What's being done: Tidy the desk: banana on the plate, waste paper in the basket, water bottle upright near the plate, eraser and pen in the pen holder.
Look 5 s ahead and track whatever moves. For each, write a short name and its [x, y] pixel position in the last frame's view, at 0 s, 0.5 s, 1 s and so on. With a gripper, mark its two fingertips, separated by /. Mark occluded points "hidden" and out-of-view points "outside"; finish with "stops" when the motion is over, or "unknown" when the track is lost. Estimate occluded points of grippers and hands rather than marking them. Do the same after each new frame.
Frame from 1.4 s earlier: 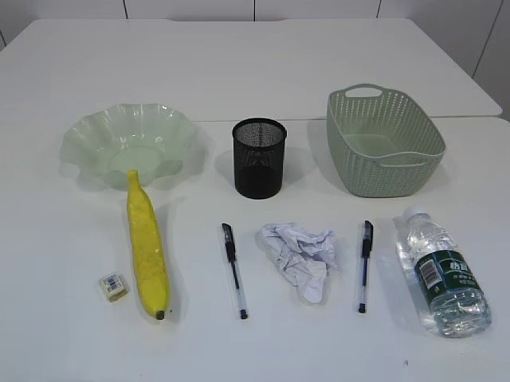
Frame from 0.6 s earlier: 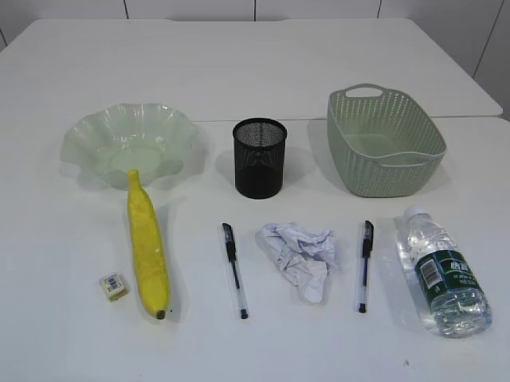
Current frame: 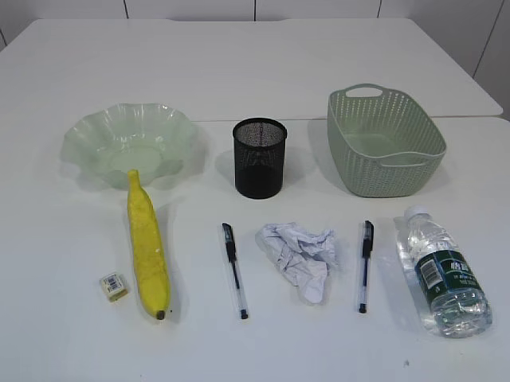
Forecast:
robot's left gripper: outside outside outside outside outside [4, 111]/[40, 104] [107, 170]/[139, 164] [119, 206]/[153, 199] [126, 226]/[165, 216] [134, 235]/[171, 226] [135, 242]/[170, 233]

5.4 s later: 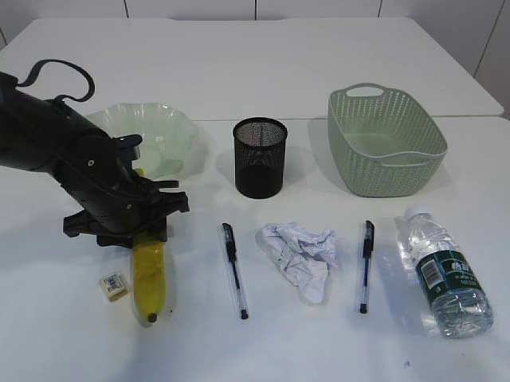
yellow banana: [147, 247] [150, 222] [135, 165] [123, 112] [124, 82] [125, 95] [117, 114] [121, 125] [130, 132] [134, 134] [135, 134]
robot's left gripper: [141, 240]/[164, 234] [143, 215]/[166, 209] [155, 161]/[177, 151] [103, 105]/[119, 87] [126, 74]/[139, 57] [117, 101]/[126, 85] [115, 121]/[124, 104] [116, 124]/[125, 107] [115, 129]/[126, 108] [112, 120]/[125, 99] [72, 80]/[95, 64]

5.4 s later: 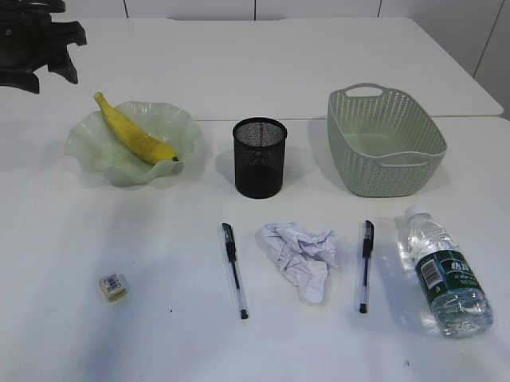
crumpled white paper: [300, 257] [300, 257] [300, 257] [300, 257] [300, 257] [301, 257] [301, 258] [302, 259] [303, 259] [306, 242] [317, 205]
robot's left gripper: [43, 81]/[74, 72] [30, 140]/[59, 139] [3, 114]/[33, 114] outside outside outside outside outside outside outside outside
robot's right gripper: outside outside outside [508, 209]/outside [385, 204]/[425, 180] [313, 227]/[340, 196] [293, 245]/[313, 214] [280, 252]/[301, 223] [284, 262]/[300, 240] [293, 250]/[297, 243] [304, 207]/[309, 201]

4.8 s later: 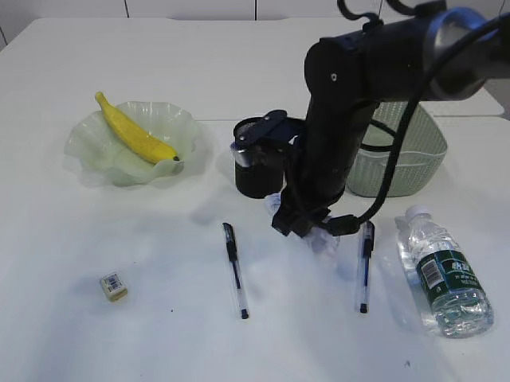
crumpled white paper: [308, 226] [327, 183] [382, 138] [401, 101] [382, 115] [379, 120] [371, 136] [365, 142] stops
robot's right gripper: [297, 229]/[301, 223] [315, 184]/[320, 177] [370, 145]/[377, 141] [394, 92]/[402, 90] [370, 107]/[376, 105] [367, 112]/[377, 109] [361, 116]/[385, 111] [369, 110]/[398, 103] [397, 84]/[432, 77] [435, 147]/[473, 139] [427, 195]/[468, 188]

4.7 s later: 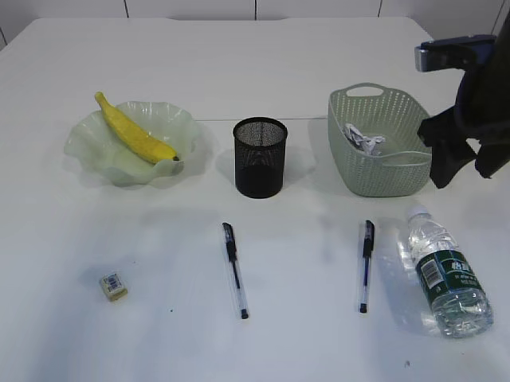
water bottle with green label: [446, 273] [446, 273] [446, 273] [446, 273] [446, 273] [448, 265] [464, 236] [458, 228] [359, 203] [271, 114] [227, 89]
robot's right gripper: [441, 180]/[479, 171] [418, 212]/[465, 204] [407, 232]/[453, 224] [404, 242]/[449, 236] [405, 249]/[443, 243] [413, 248]/[439, 244] [430, 208]/[457, 202] [444, 195]/[472, 189] [318, 165]/[335, 147] [235, 41]/[253, 28] [203, 13]/[222, 6]

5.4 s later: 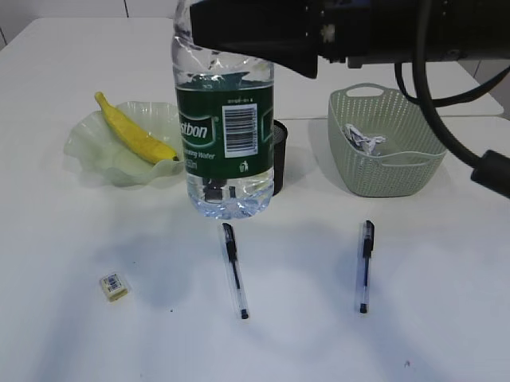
water bottle with green label: [225, 91] [229, 86] [233, 82] [235, 80] [235, 80] [236, 80] [237, 79] [239, 77] [241, 72] [235, 70] [232, 68]
robot's left gripper: outside outside/[13, 157] [28, 125]/[54, 131] [75, 208]/[94, 215] [81, 188]/[99, 189] outside outside outside/[16, 94] [76, 66]/[107, 75] [127, 93]/[145, 122] [175, 79]/[199, 110]
robot's right gripper: [200, 10]/[218, 3] [202, 10]/[221, 4] [211, 13]/[231, 6] [212, 13]/[231, 6] [212, 13]/[232, 6] [212, 13]/[232, 6] [213, 13]/[233, 6] [215, 13]/[235, 6] [221, 5]/outside outside outside

